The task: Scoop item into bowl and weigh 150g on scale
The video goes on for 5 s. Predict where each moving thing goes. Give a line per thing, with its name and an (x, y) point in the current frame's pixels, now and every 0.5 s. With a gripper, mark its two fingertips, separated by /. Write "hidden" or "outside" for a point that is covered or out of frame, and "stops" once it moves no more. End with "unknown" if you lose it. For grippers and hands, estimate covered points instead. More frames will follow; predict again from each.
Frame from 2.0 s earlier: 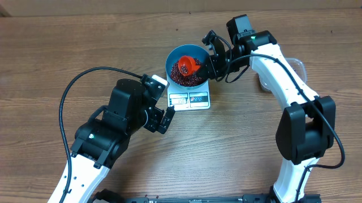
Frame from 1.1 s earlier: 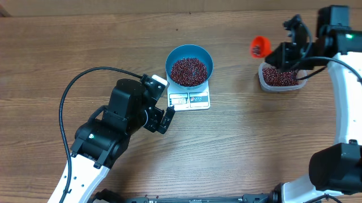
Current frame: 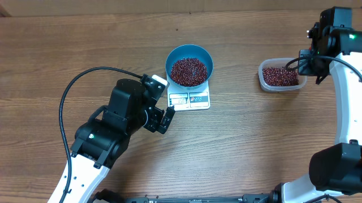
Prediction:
robot's left gripper: (144, 93)/(172, 109) (144, 93)/(172, 109) (144, 93)/(172, 109) (144, 93)/(172, 109) (144, 93)/(172, 109) (144, 93)/(172, 109) (144, 94)/(172, 109) (156, 105)/(183, 113) (161, 109)/(189, 113) stops
robot's right gripper: (310, 70)/(310, 70) (281, 80)/(281, 80) (264, 86)/(287, 98) (272, 82)/(300, 89) (279, 85)/(311, 87) stops

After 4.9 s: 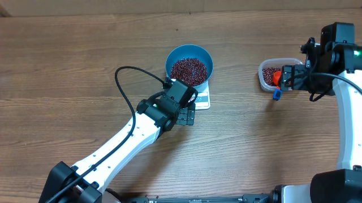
robot's left gripper: (159, 108)/(187, 111) (159, 108)/(187, 111) (158, 104)/(187, 108) (137, 91)/(169, 94) (110, 90)/(142, 93) (96, 109)/(128, 112) (96, 115)/(127, 118) (98, 118)/(128, 120) stops

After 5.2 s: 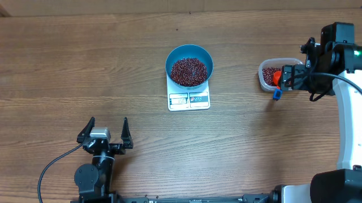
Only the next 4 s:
robot's right gripper: (280, 85)/(311, 87) (275, 68)/(305, 69) (270, 81)/(301, 78) (262, 102)/(294, 95) (257, 114)/(287, 107) (257, 117)/(287, 110) stops

